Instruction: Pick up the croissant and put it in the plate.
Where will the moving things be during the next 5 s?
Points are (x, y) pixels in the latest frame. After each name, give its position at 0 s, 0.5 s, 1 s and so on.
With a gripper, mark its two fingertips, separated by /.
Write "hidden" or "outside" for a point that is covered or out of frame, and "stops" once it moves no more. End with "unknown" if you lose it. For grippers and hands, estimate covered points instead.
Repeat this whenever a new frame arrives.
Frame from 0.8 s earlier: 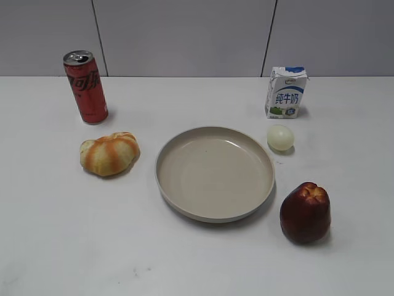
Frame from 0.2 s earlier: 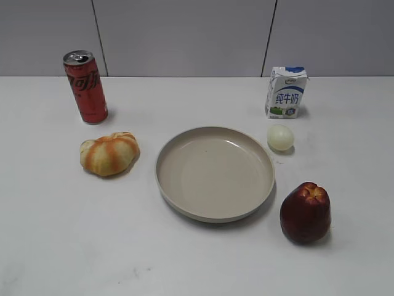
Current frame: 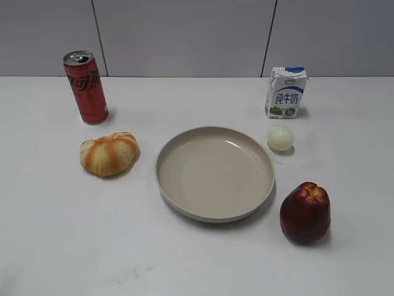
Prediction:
orange-striped croissant: (110, 154) (110, 154) (110, 154) (110, 154) (110, 141) (131, 122) (213, 137) (220, 167) (221, 178) stops
robot's left gripper: outside outside (81, 112)/(92, 140) (111, 151)/(115, 174) (114, 156)/(116, 166) (129, 117)/(130, 129) (219, 144)/(217, 158) (219, 161)/(218, 190) (219, 147)/(217, 184) (116, 105)/(127, 131) outside/(22, 105)

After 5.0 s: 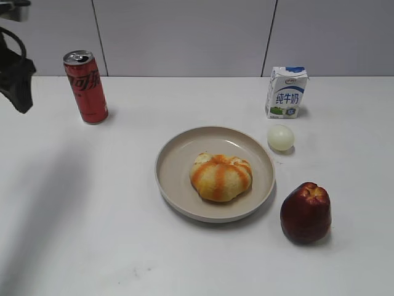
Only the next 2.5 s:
robot's left gripper: outside/(25, 107) outside outside outside stops

